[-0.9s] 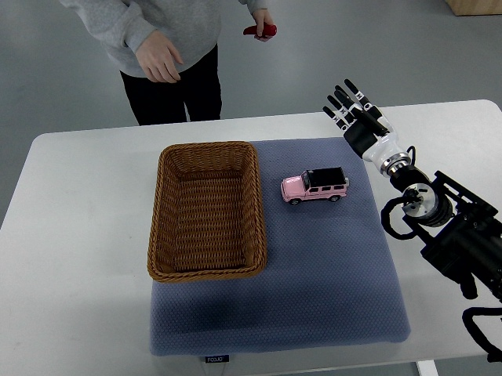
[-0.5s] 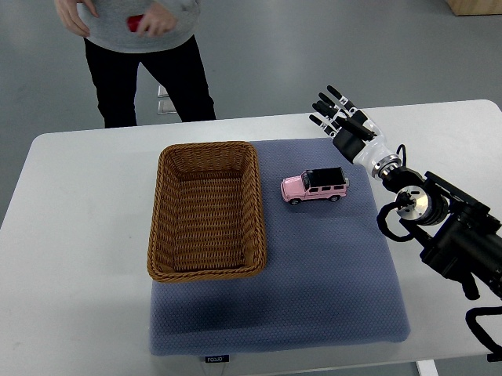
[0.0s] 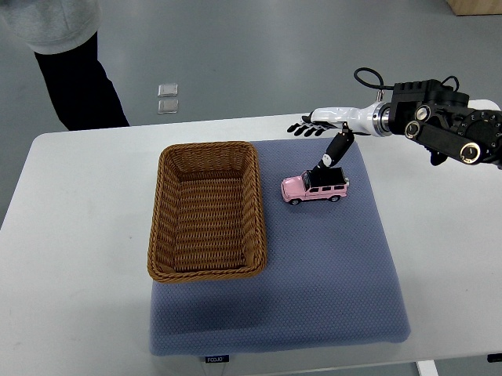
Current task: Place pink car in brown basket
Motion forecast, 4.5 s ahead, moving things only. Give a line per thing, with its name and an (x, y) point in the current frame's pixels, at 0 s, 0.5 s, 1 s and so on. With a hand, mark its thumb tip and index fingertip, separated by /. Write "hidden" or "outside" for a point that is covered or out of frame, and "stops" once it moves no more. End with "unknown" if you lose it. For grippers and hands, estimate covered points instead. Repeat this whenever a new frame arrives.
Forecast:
pink toy car: (315, 186) (315, 186) (315, 187) (329, 175) (315, 143) (254, 164) (223, 179) (222, 188) (211, 193) (212, 193)
black and white robot hand: (318, 167)/(294, 134) (328, 192)/(299, 160) (330, 203)/(308, 172) (340, 186)/(322, 159) (327, 153)/(310, 128) (267, 173)/(248, 146) (235, 188)/(216, 159) (241, 191)/(221, 161) (246, 165)/(230, 129) (260, 104)/(262, 62)

